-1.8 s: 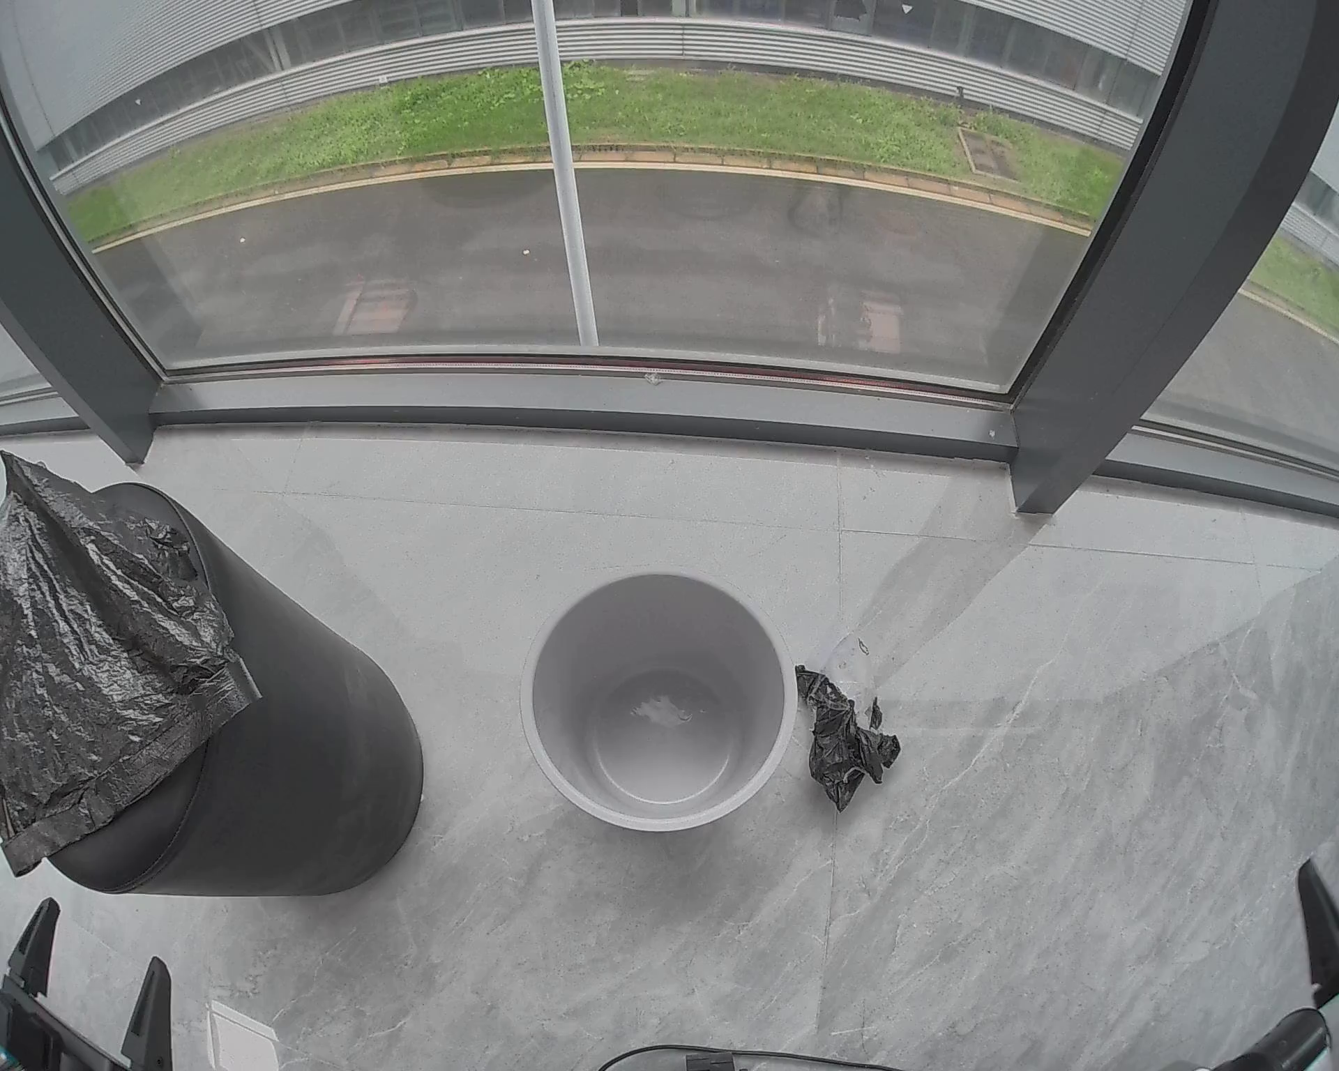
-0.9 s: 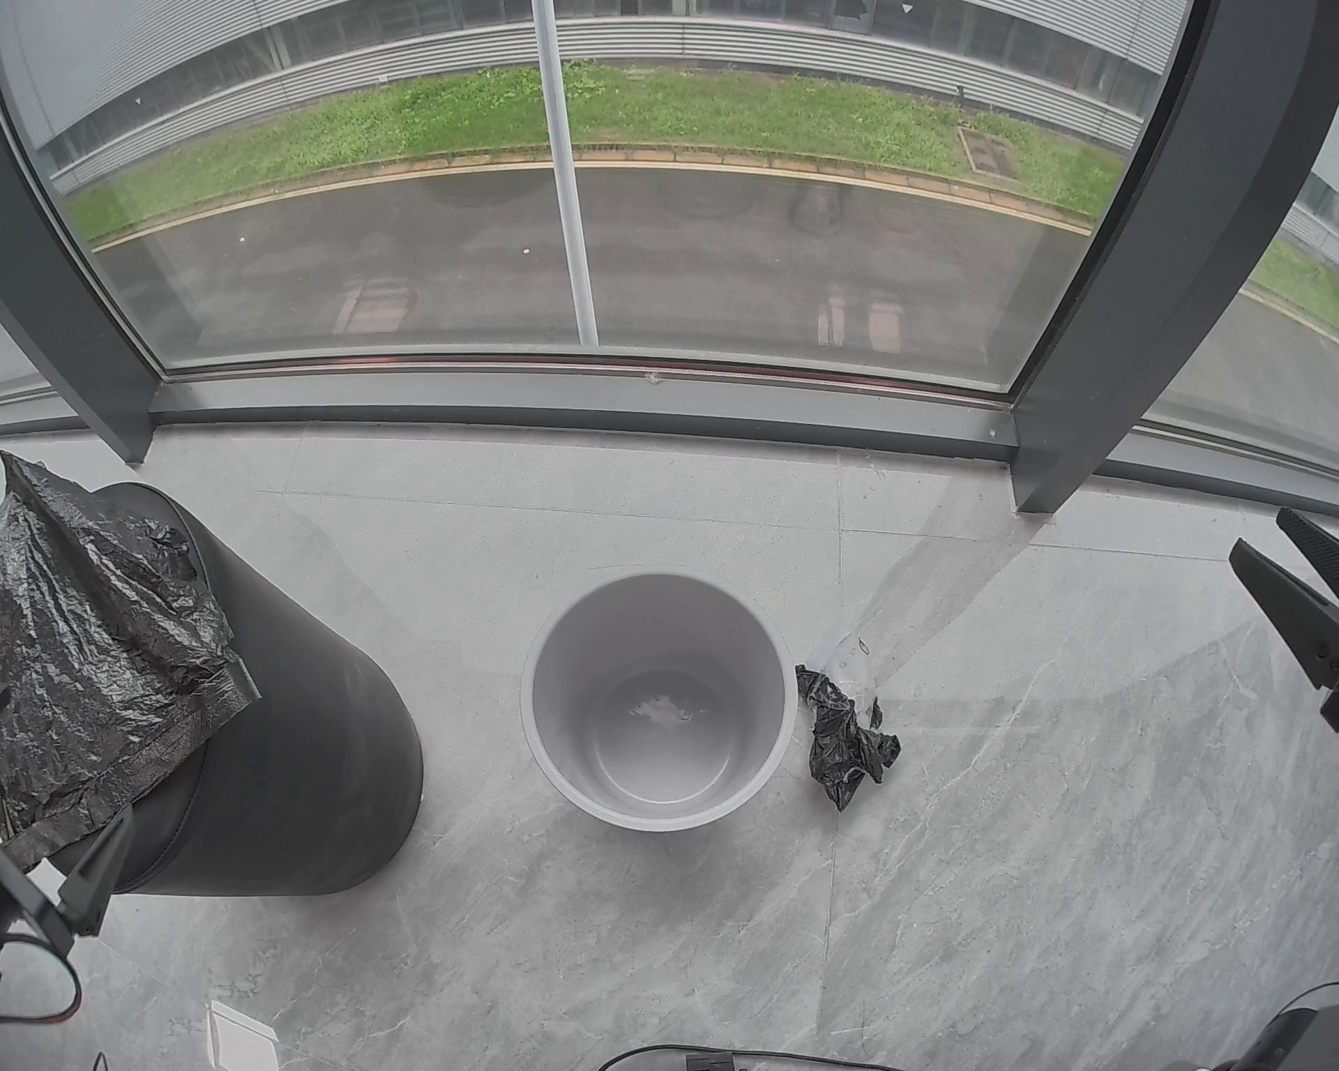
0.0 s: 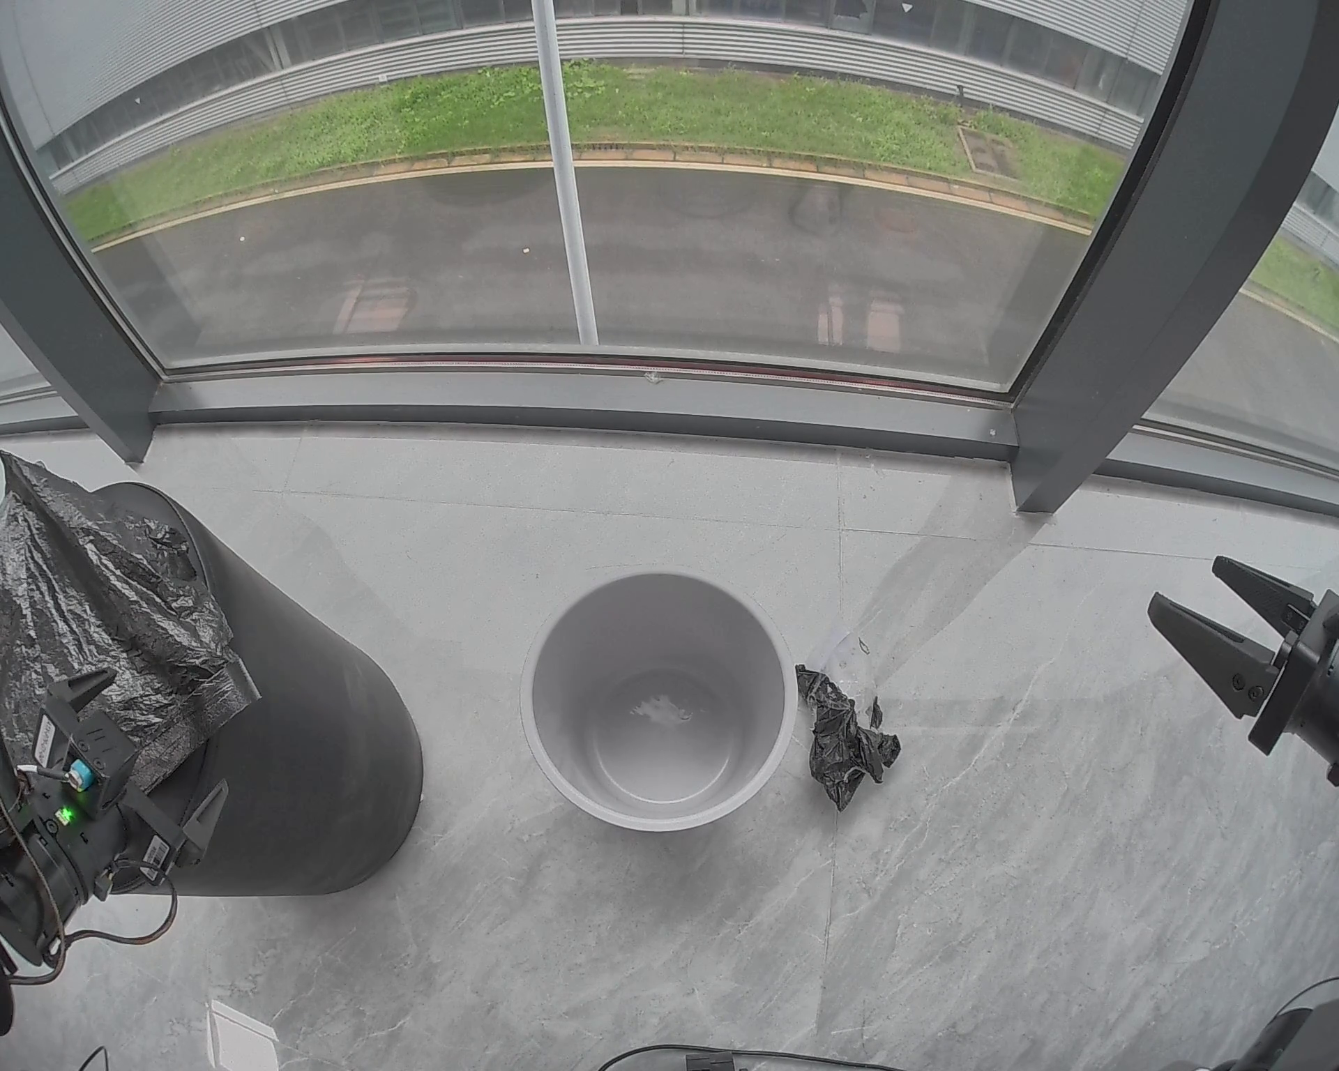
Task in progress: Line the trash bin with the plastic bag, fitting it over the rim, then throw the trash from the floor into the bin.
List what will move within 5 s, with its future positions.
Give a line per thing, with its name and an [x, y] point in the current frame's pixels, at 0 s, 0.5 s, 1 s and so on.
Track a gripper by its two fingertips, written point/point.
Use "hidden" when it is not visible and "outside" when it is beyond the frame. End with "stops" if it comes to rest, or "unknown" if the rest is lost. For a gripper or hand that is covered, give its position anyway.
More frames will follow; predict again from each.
black plastic bin liner: [94, 657] [94, 657] [93, 633] [89, 619] [101, 629] [135, 612] [337, 483] [498, 390] [514, 384] [494, 378] [469, 382]
robot's left gripper: [123, 684]/[224, 788] [139, 611]/[243, 705] [146, 604]/[249, 692] [192, 641]/[197, 645] [199, 559]/[205, 560] [237, 434]/[240, 428] [395, 205]/[397, 195] [474, 204]/[477, 193] [494, 193]/[497, 182] [479, 195]/[481, 183] [461, 180]/[463, 168]
robot's right gripper: [1161, 600]/[1220, 566] [1142, 613]/[1204, 577] [1118, 628]/[1184, 592] [1118, 630]/[1184, 594] [1122, 623]/[1189, 588] [1116, 574]/[1193, 561] [986, 498]/[1087, 507] [660, 564]/[812, 546] [598, 594]/[743, 574] [592, 614]/[730, 593] [590, 606]/[721, 584]

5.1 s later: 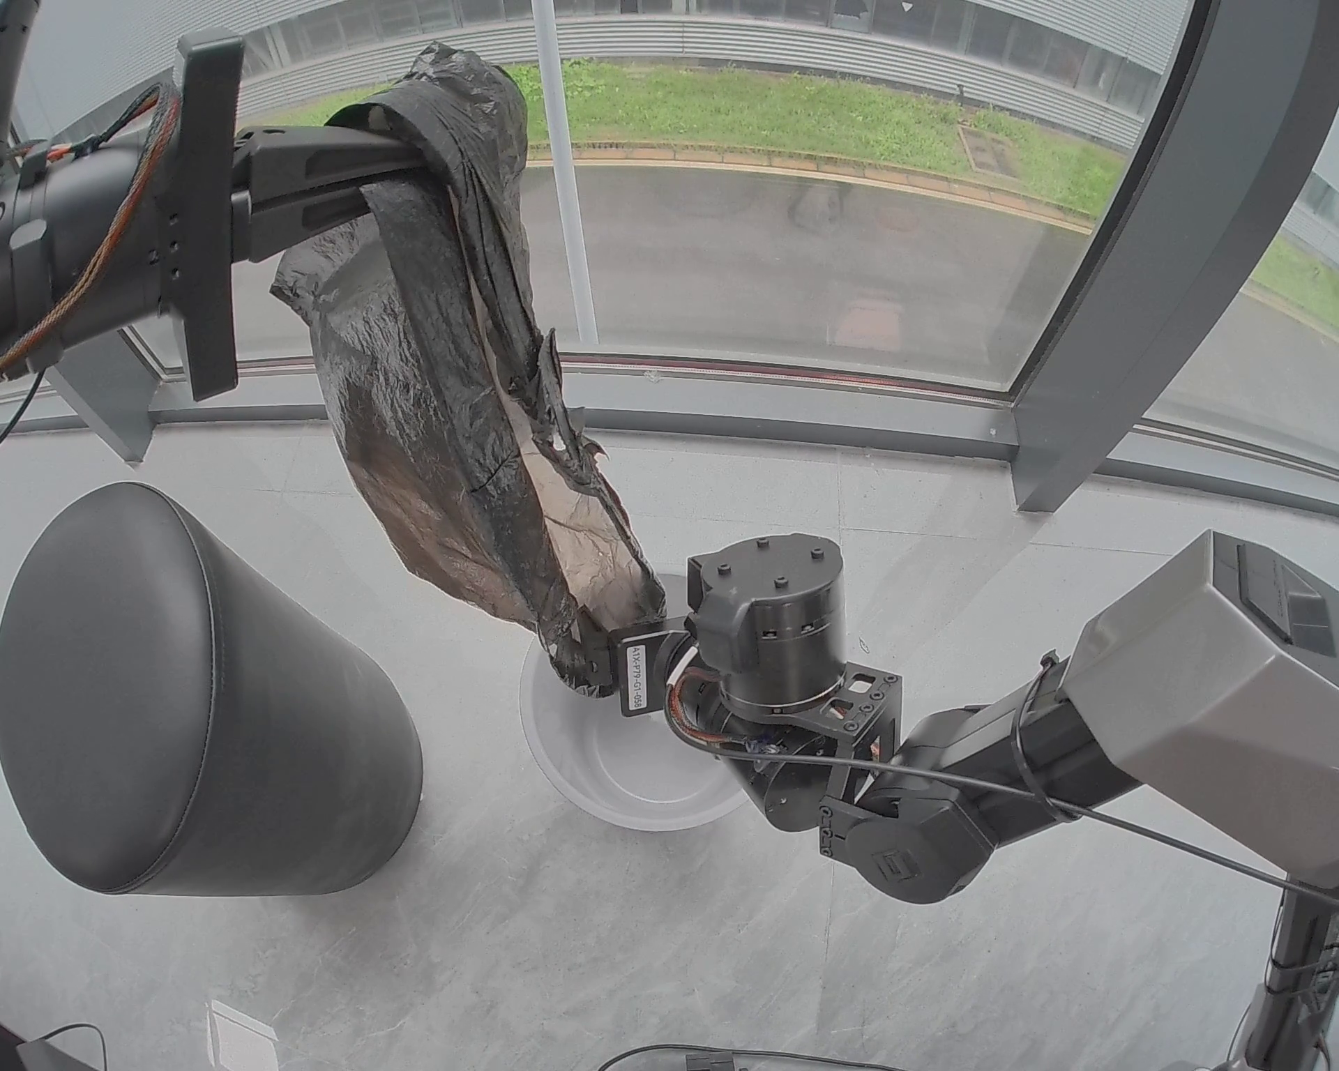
black plastic bin liner: [464, 383] [462, 402] [538, 527] [594, 634] [605, 649] [615, 665] [622, 674] [612, 654] [610, 648] [614, 676] [623, 696]
robot's left gripper: [461, 179]/[463, 167] [448, 195]/[450, 183] [428, 326]/[429, 315] [434, 477]/[433, 468] [462, 559]/[461, 551] [515, 592]/[515, 586] [519, 590]/[519, 585] [493, 598]/[493, 594] [503, 581]/[503, 577] [505, 620]/[505, 616] [509, 699]/[509, 695]
robot's right gripper: [590, 613]/[720, 591] [666, 653]/[671, 652] [722, 733]/[728, 730] [719, 778]/[725, 776] [686, 754]/[692, 754] [690, 733]/[695, 733] [679, 706]/[684, 707] [663, 693]/[667, 693] [674, 658]/[678, 658] [693, 707]/[697, 707] [728, 747]/[732, 747]

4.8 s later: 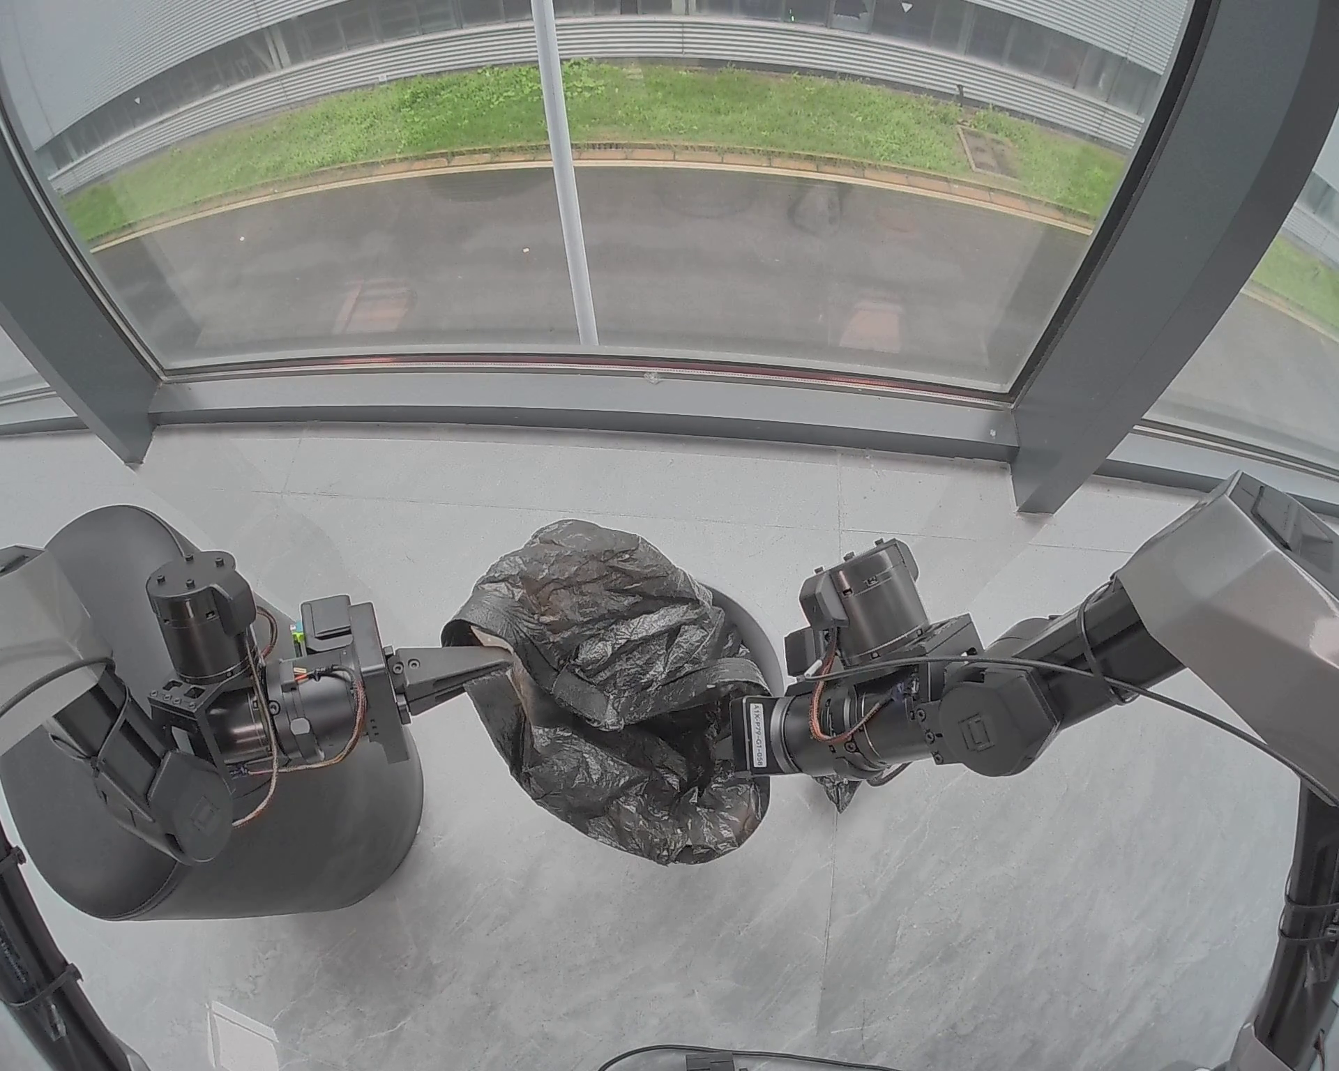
black plastic bin liner: [617, 692] [631, 701] [645, 710] [647, 711] [650, 705] [661, 707] [661, 716] [661, 714] [655, 705] stops
robot's left gripper: [504, 677]/[504, 673] [523, 714]/[523, 710] [535, 736]/[536, 732] [530, 712]/[530, 708] [524, 703]/[527, 701] [562, 710]/[566, 709] [537, 754]/[542, 753] [538, 735]/[543, 734] [507, 706]/[512, 704] [501, 690]/[505, 689] [497, 692]/[502, 691]
robot's right gripper: [722, 751]/[726, 751] [760, 752]/[764, 752] [794, 742]/[798, 742] [792, 731]/[796, 731] [793, 729]/[797, 729] [799, 724]/[803, 724] [803, 740]/[807, 740] [807, 746]/[811, 746] [804, 706]/[808, 706] [797, 704]/[821, 703] [760, 688]/[850, 686]

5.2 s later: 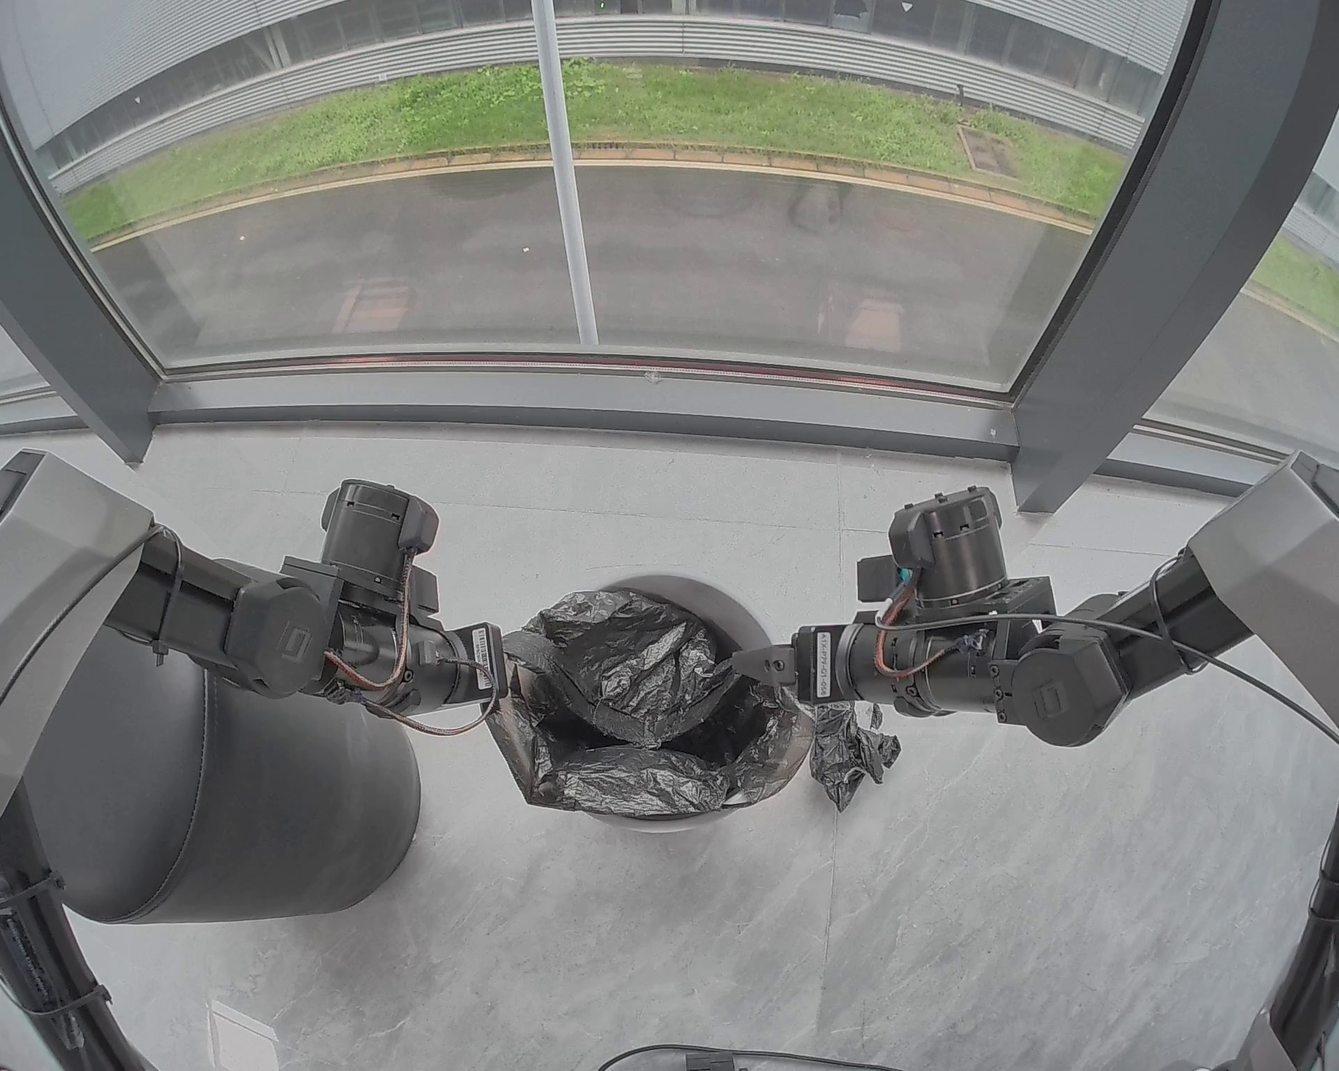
black plastic bin liner: [646, 705] [644, 705] [644, 705] [644, 705] [644, 705] [644, 705] [644, 703] [644, 699] [661, 681] [677, 669] [685, 666]
robot's right gripper: [742, 661]/[837, 655] [623, 673]/[731, 632] [590, 720]/[690, 671] [583, 724]/[680, 678] [572, 702]/[667, 658] [572, 686]/[667, 645] [621, 667]/[628, 664] [636, 644]/[640, 642] [684, 601]/[689, 598] [710, 534]/[715, 531] [730, 518]/[734, 515]

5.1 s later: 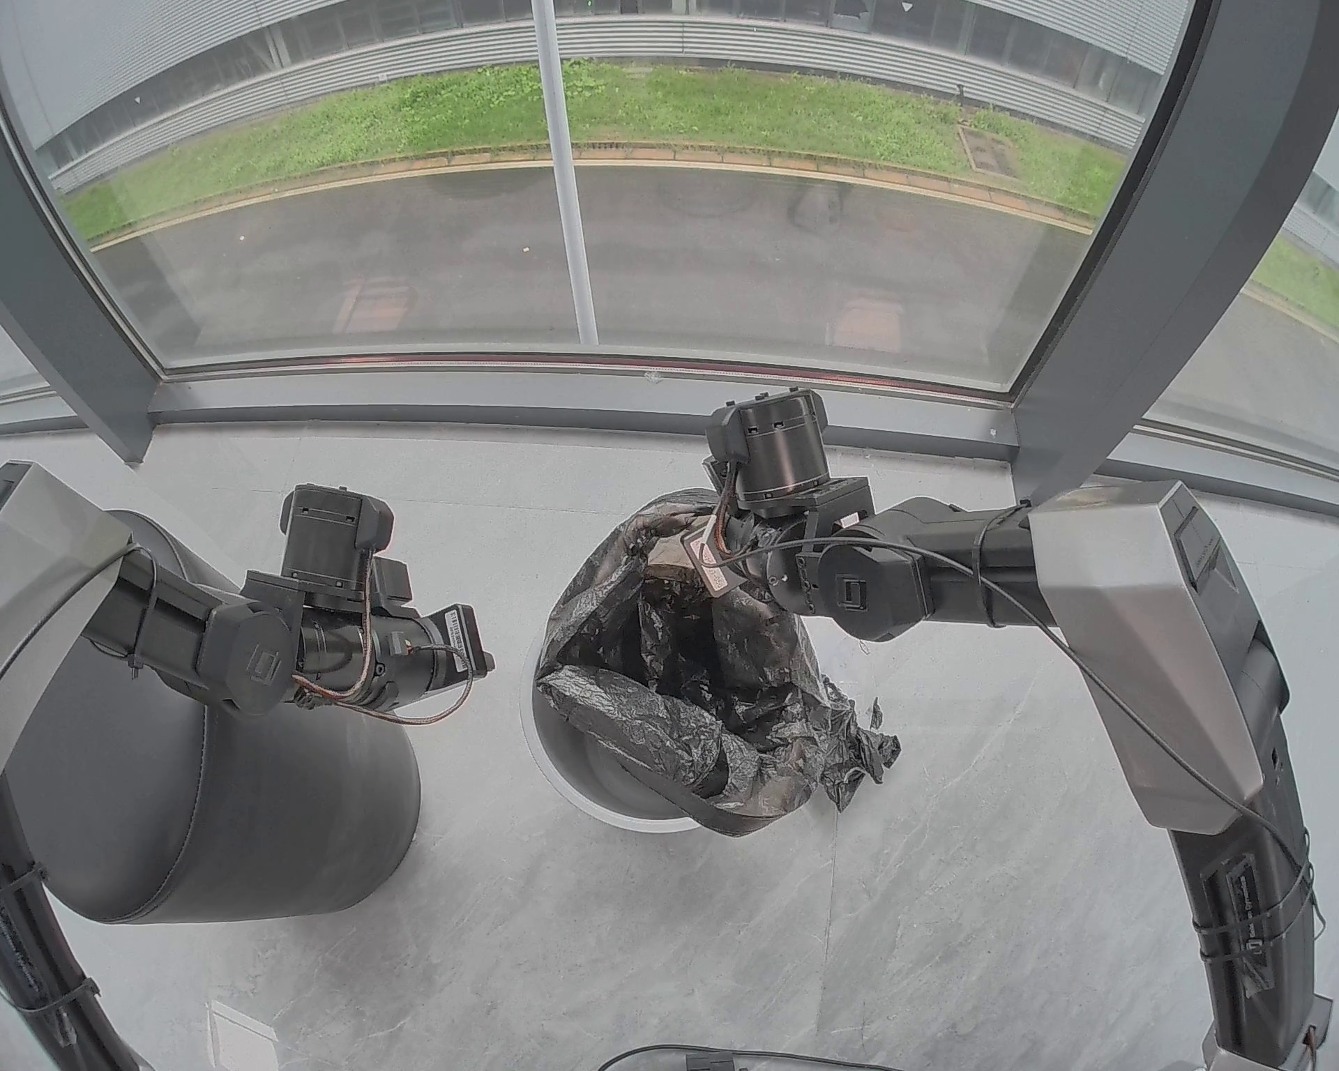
black plastic bin liner: [686, 665] [682, 678] [648, 714] [636, 724] stops
light grey trash bin: [659, 701] [655, 703] [625, 734] [615, 745] stops
robot's left gripper: [490, 668]/[494, 666] [498, 666]/[502, 664] [498, 673]/[502, 671] [492, 682]/[496, 680] [508, 694]/[512, 692] [556, 742]/[560, 739] [566, 830]/[644, 795] [565, 848]/[675, 808] [528, 855]/[626, 803] [519, 845]/[613, 792] [521, 843]/[614, 790]
robot's right gripper: [734, 522]/[738, 519] [730, 563]/[734, 561] [711, 600]/[776, 561] [701, 595]/[792, 546] [692, 620]/[802, 589] [727, 503]/[856, 539] [851, 439]/[955, 503] [931, 399]/[1020, 474] stops

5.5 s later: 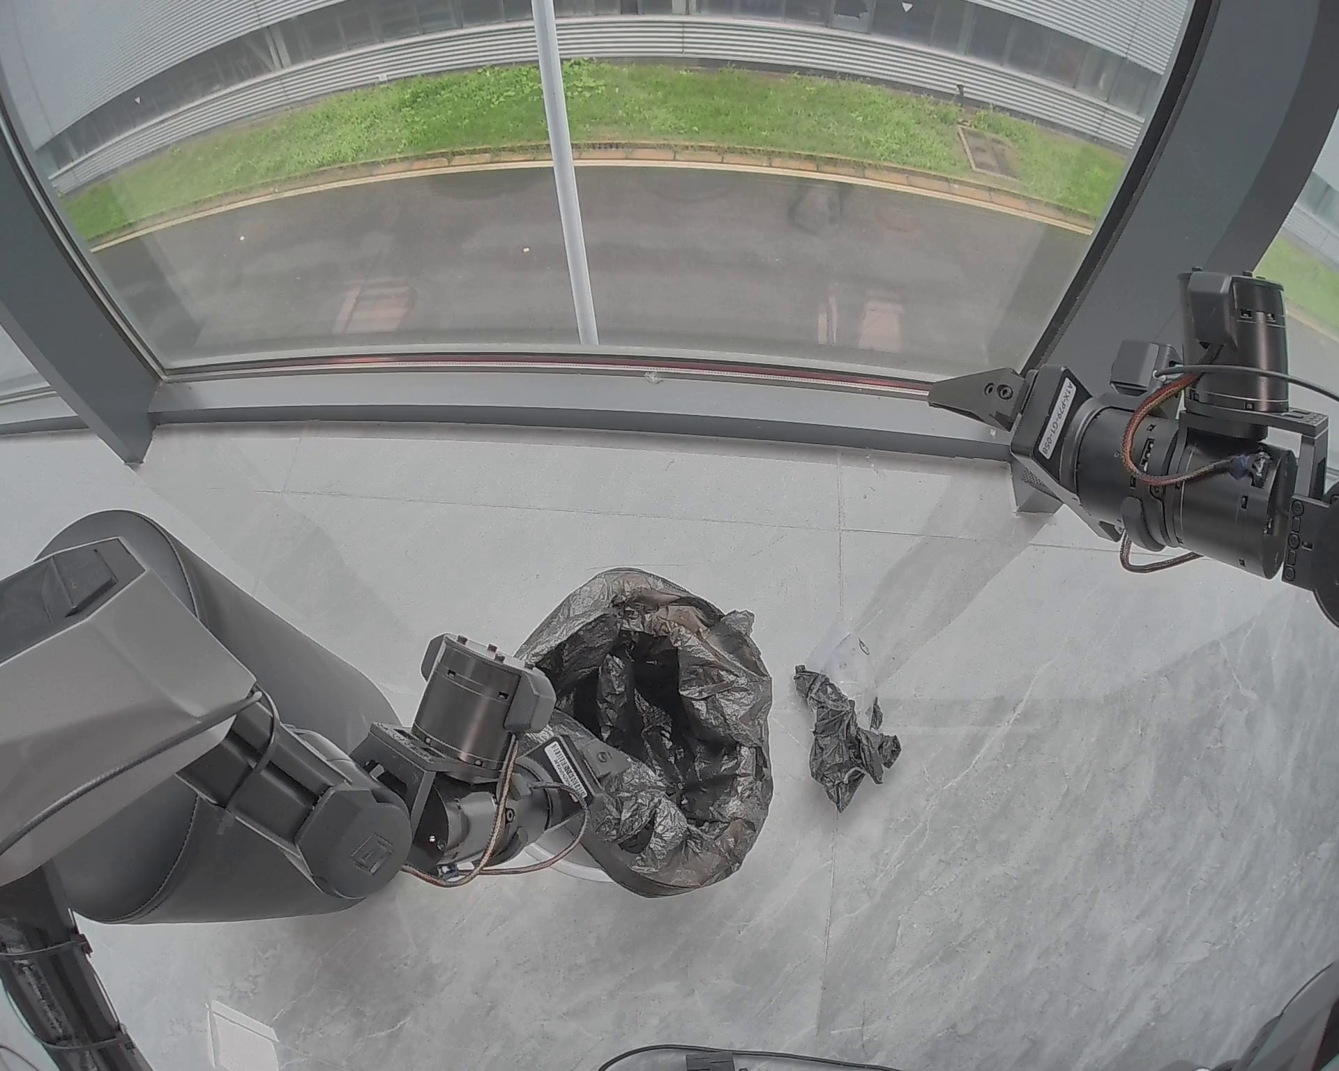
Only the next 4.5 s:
robot's left gripper: [530, 827]/[623, 770] [534, 836]/[624, 779] [540, 838]/[629, 780] [557, 818]/[620, 771] [565, 797]/[568, 795] [557, 828]/[560, 826] [554, 837]/[557, 835] [521, 850]/[606, 796] [530, 827]/[610, 771] [565, 807]/[574, 800]

